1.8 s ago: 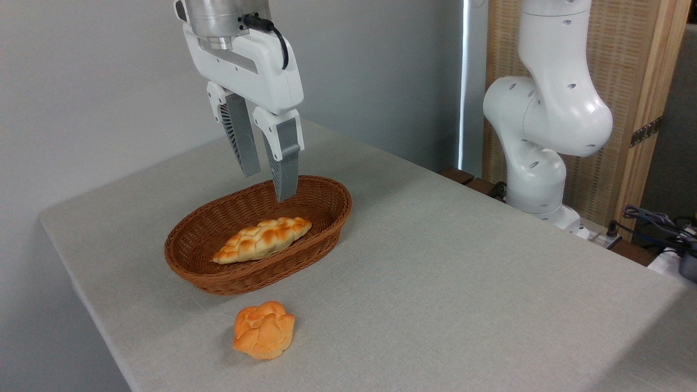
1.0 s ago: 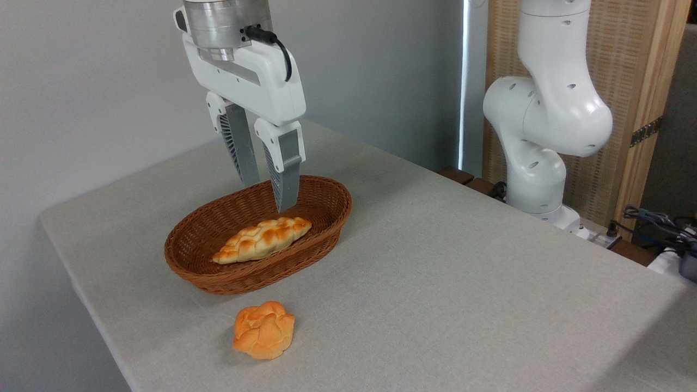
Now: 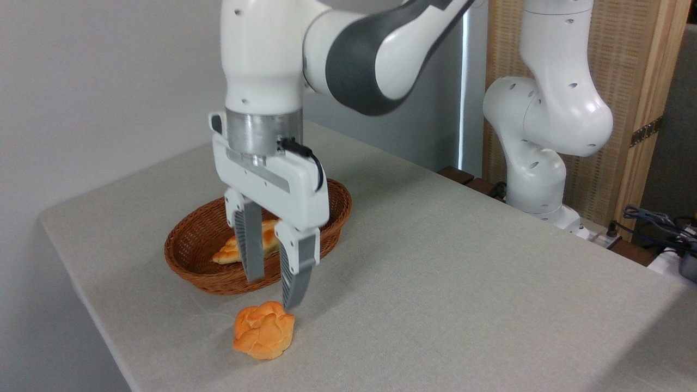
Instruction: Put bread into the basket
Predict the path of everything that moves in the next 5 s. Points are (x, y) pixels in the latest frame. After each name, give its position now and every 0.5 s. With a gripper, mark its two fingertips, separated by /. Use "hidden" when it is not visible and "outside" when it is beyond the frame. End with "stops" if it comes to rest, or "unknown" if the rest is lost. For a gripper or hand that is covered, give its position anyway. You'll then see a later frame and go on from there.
round orange bread roll: (264, 330) (264, 330) (264, 330) (262, 328) (259, 325) (256, 322) (256, 323) (255, 325) (250, 327) stops
white gripper with grey fingers: (254, 281)/(289, 311) (251, 290)/(287, 322) (249, 299)/(284, 332) (247, 308)/(281, 340) (246, 315)/(278, 345) (248, 317)/(273, 341) (250, 320)/(269, 339) (252, 323)/(266, 337) (246, 325)/(259, 339) stops

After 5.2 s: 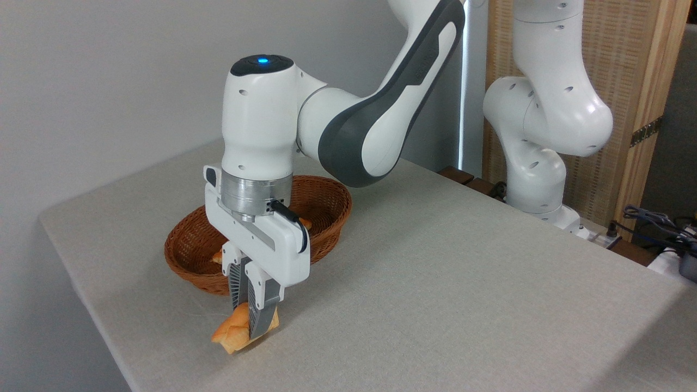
round orange bread roll: (245, 327) (245, 327) (236, 272) (228, 217) (225, 211) (226, 238) (222, 254) stops
white gripper with grey fingers: (241, 324)/(254, 339) (241, 324)/(254, 339) (233, 270)/(245, 283) (225, 216)/(237, 227) (220, 195)/(235, 211) (217, 196)/(238, 220) (216, 195)/(239, 223) (235, 191)/(264, 216) (267, 183)/(298, 211) stops

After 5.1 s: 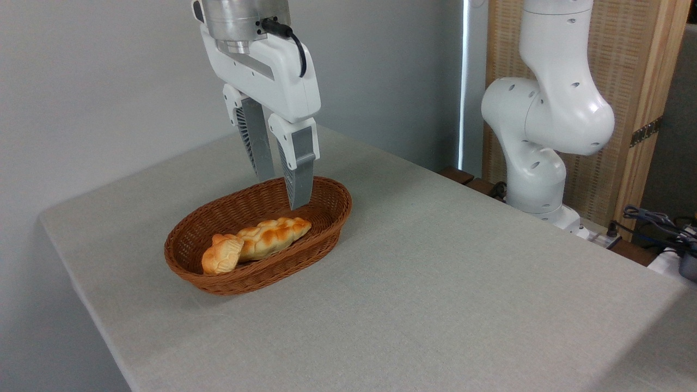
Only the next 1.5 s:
white gripper with grey fingers: (264, 180)/(296, 209) (253, 185)/(290, 213) stops

